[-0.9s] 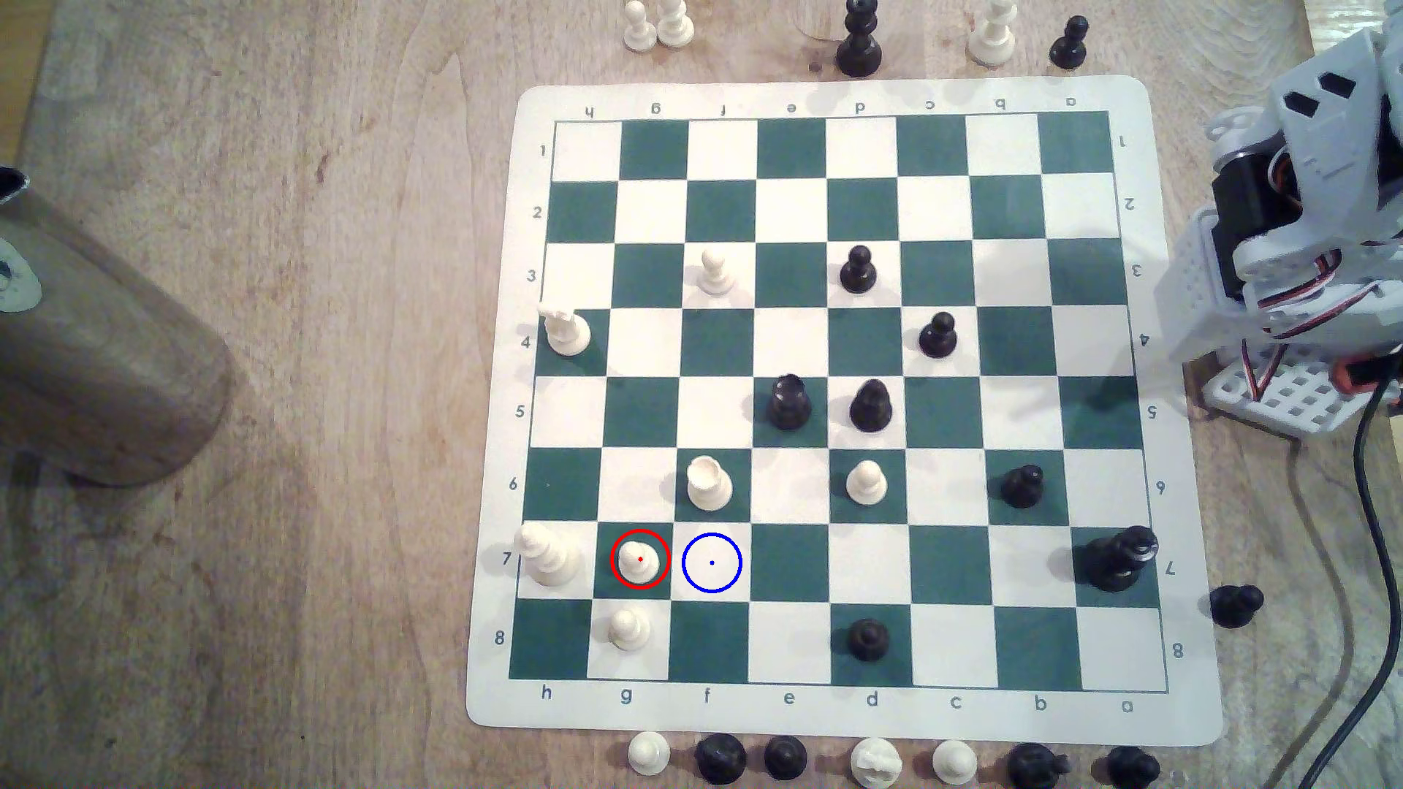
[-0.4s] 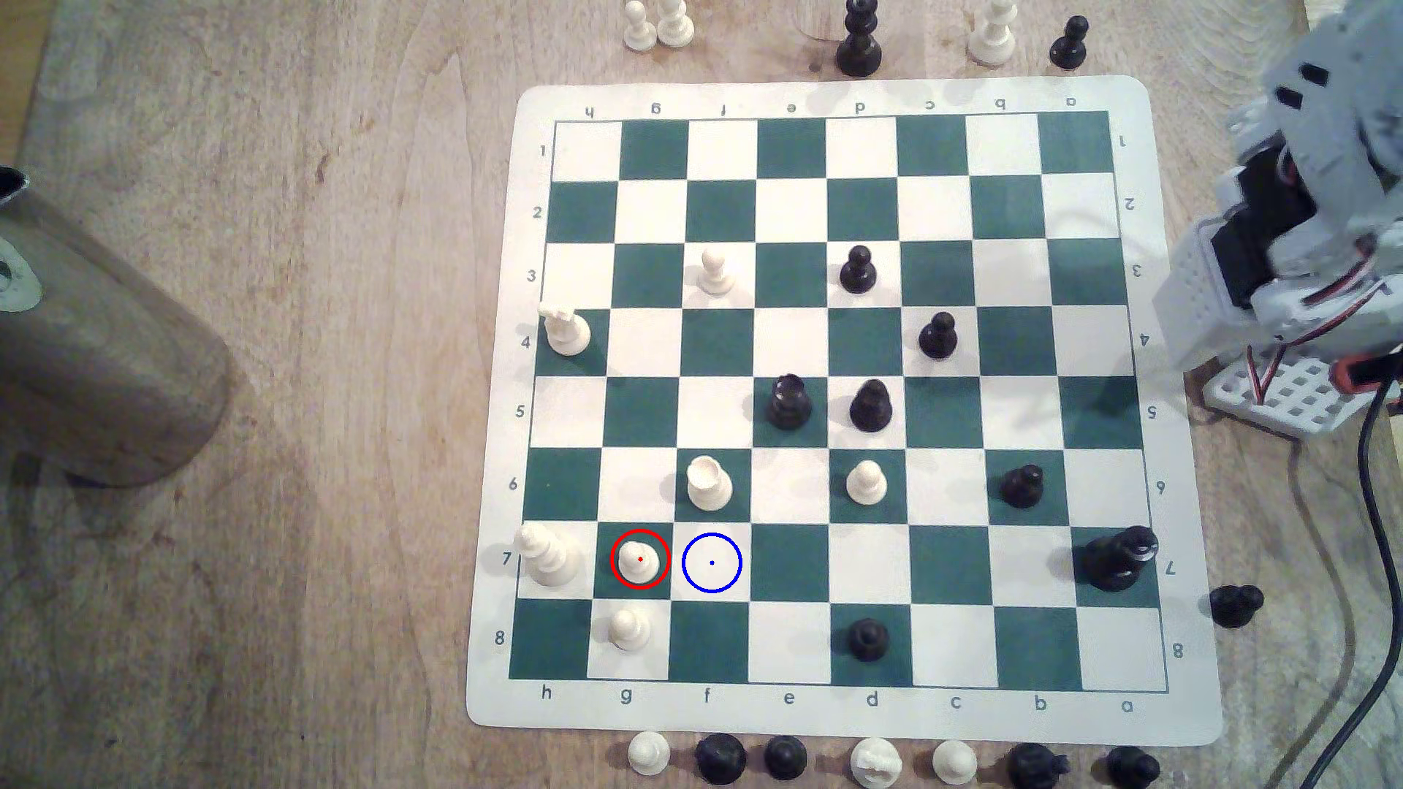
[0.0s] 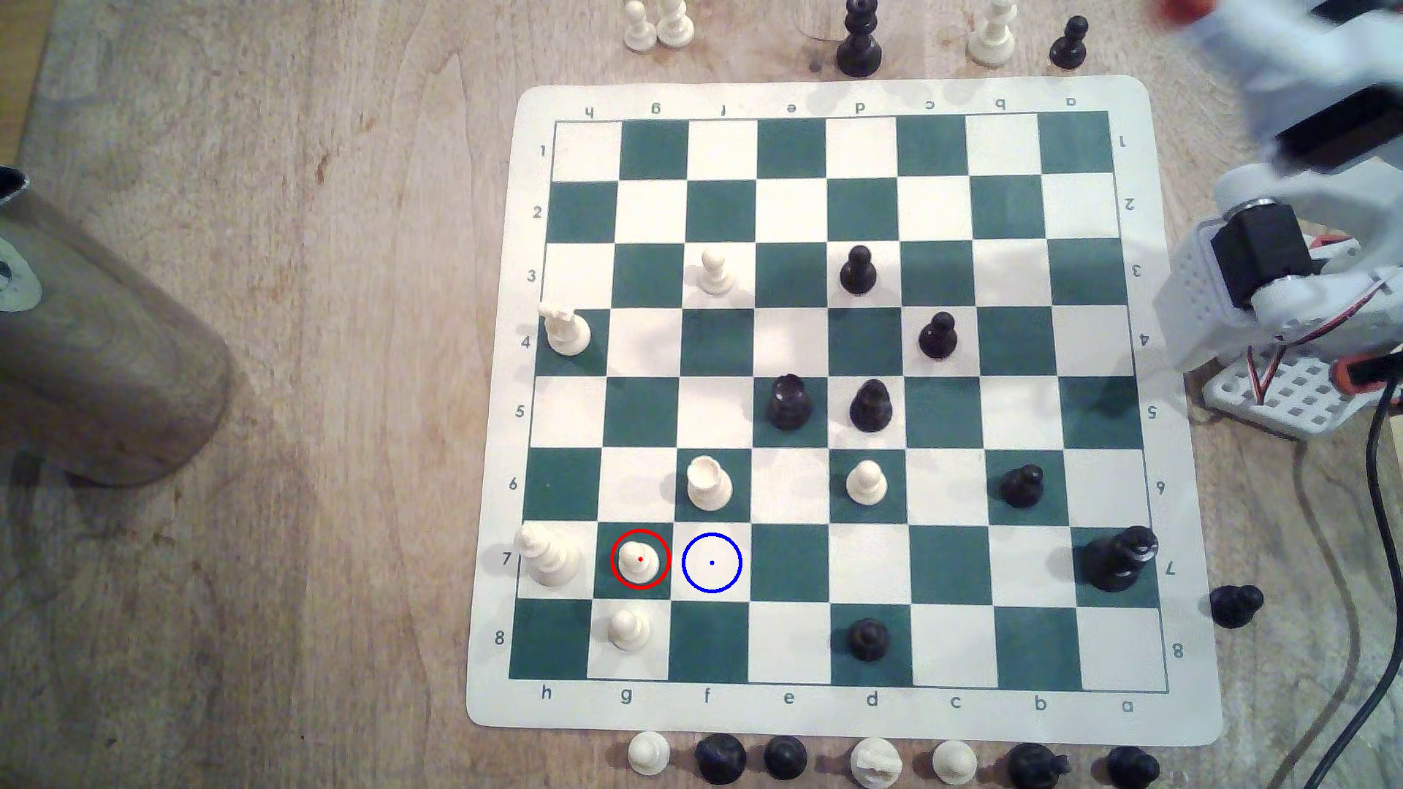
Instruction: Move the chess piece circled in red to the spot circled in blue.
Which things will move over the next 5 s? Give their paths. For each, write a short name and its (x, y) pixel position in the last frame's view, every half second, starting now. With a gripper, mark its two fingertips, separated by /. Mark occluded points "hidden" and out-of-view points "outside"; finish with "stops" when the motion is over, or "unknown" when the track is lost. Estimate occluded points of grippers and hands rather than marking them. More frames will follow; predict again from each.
gripper: (1116, 19)/(1115, 18) (967, 319)/(957, 299) (882, 491)/(861, 462) (789, 504)/(773, 477) (684, 545)/(673, 510) (657, 553)/(651, 521) (634, 565)/(629, 534) (636, 573)/(631, 545) (633, 564)/(630, 541) (634, 564)/(632, 552) (603, 577)/(600, 564)

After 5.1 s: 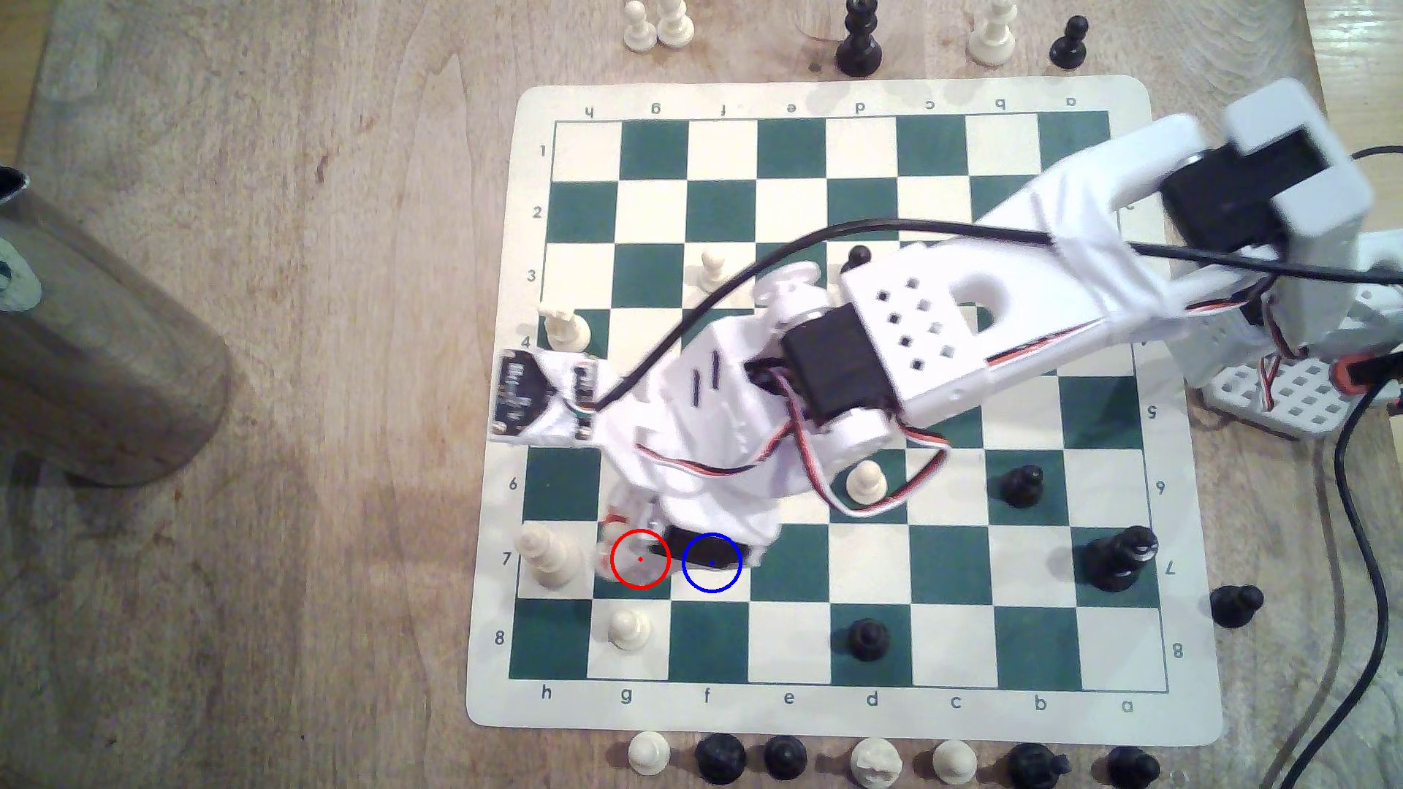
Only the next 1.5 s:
white pawn: (620, 541) (701, 559) stops
gripper: (607, 575)/(605, 562) (696, 593)/(692, 580) (705, 576)/(702, 563) (708, 580)/(704, 566)

